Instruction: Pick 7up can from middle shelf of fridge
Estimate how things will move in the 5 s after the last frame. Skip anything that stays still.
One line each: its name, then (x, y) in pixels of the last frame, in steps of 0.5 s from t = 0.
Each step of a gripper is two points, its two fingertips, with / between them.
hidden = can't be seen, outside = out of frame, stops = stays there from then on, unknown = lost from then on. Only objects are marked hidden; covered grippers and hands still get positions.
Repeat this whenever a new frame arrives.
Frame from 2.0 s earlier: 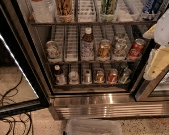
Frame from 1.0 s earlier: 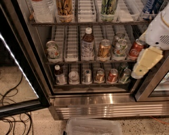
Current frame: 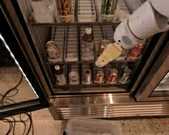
robot gripper with yellow fingers: (98, 65)/(117, 36) (97, 67)/(117, 40) (98, 72)/(119, 46) (100, 71)/(125, 49) (101, 70)/(128, 49) (103, 68)/(132, 50) (106, 65)/(138, 50) (107, 62)/(141, 47) (107, 60)/(141, 47) (108, 64)/(141, 51) (106, 67)/(139, 54)

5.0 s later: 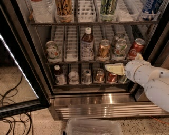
robot gripper with yellow fingers: (106, 67)/(139, 54) (104, 65)/(136, 52) (105, 63)/(137, 51) (108, 59)/(138, 48) (109, 57)/(137, 48) (109, 56)/(134, 48) (109, 55)/(131, 49) (111, 54)/(130, 48) (111, 52)/(129, 48) (111, 51)/(129, 46) (111, 49)/(129, 44)

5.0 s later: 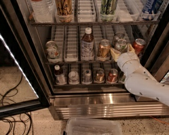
white and green 7up can: (120, 48) (120, 48) (120, 48) (120, 48) (121, 47) (121, 45) (120, 43) (124, 44) (129, 45) (131, 40) (130, 39)
white and green 7up can: (118, 40) (118, 40) (118, 40) (118, 40) (118, 41) (118, 42) (119, 45) (119, 48) stops
robot gripper with yellow fingers: (111, 49)/(129, 44) (111, 47)/(129, 43) (112, 46)/(129, 42) (112, 47)/(128, 43) (114, 45)/(129, 42) (114, 43)/(130, 39) (113, 40)/(130, 37) (118, 40)/(134, 36) (123, 39)/(139, 36) (125, 35)/(141, 30) (124, 35)/(139, 30)

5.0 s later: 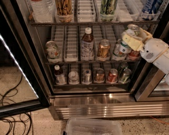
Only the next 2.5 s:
white and green 7up can: (130, 39) (127, 40) (120, 46) (112, 46) (108, 45) (107, 44)
robot gripper with yellow fingers: (124, 35)/(139, 30) (121, 36)/(137, 31) (116, 41)/(130, 37) (109, 42)/(123, 37) (105, 43)/(118, 35) (104, 42)/(116, 32)

